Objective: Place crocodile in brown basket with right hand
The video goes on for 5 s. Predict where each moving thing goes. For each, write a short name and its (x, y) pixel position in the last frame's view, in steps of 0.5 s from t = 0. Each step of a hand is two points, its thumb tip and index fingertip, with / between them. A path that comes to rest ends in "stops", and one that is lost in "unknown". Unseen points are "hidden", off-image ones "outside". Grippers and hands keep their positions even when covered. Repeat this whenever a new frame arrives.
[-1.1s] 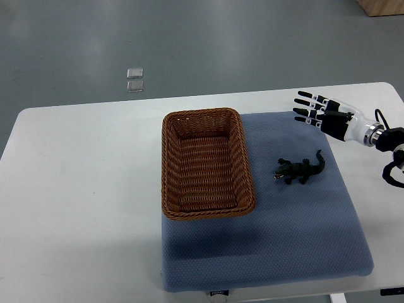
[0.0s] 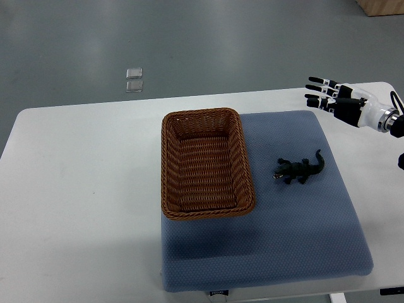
white and black robot hand: (308, 102)/(307, 104) (323, 95)/(325, 86) (313, 131)/(302, 102) (316, 149)/(292, 116) (324, 160)/(286, 129) (316, 170)/(273, 144) (316, 173)/(272, 151) (313, 180)/(271, 158) (312, 180)/(271, 160) (311, 180)/(275, 164) (311, 179)/(280, 165)

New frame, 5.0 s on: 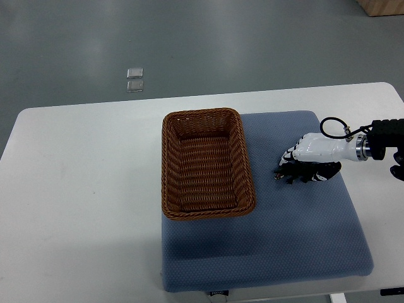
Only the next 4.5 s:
dark toy crocodile: (300, 169) (299, 162) (284, 148) (269, 134) (246, 124) (201, 138) (199, 171) (206, 182) stops
white and black robot hand: (311, 179)/(280, 165) (310, 169)/(281, 159) (294, 155)/(267, 145) (277, 142)/(253, 130) (254, 132)/(231, 120) (210, 145)/(182, 128) (215, 161)/(174, 125) (231, 126)/(208, 85) (274, 94)/(272, 89) (299, 108)/(284, 103)

